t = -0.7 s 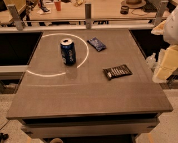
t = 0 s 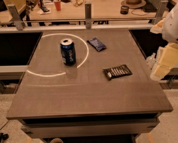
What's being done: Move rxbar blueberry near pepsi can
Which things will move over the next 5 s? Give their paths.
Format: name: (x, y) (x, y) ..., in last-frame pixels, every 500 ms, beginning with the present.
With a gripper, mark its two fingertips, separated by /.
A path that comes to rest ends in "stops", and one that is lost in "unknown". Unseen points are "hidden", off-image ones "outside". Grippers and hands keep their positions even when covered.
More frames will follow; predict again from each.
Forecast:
robot gripper with yellow fingers: (153, 78)/(154, 68) (141, 64)/(142, 56) (128, 49)/(131, 44) (117, 45)/(121, 40) (106, 44)/(110, 39) (102, 45)/(106, 40) (104, 45)/(107, 40) (105, 44)/(108, 39) (102, 45)/(106, 40) (100, 46)/(104, 41) (98, 47)/(101, 41)

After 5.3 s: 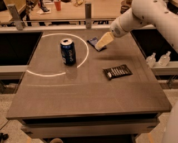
blue rxbar blueberry bar: (97, 44) (97, 44) (97, 44) (97, 44) (97, 44) (95, 45) (93, 45) (92, 46) (92, 46) (90, 50) (89, 54)
robot gripper with yellow fingers: (96, 48)/(100, 42) (94, 50)/(98, 44) (92, 51)/(96, 45) (90, 52)/(95, 46) (90, 53)/(95, 46) (91, 51)/(95, 45) (91, 50)/(94, 44) (92, 50)/(95, 44) (94, 51)/(96, 44) (93, 54)/(95, 46) (92, 59)/(94, 51)

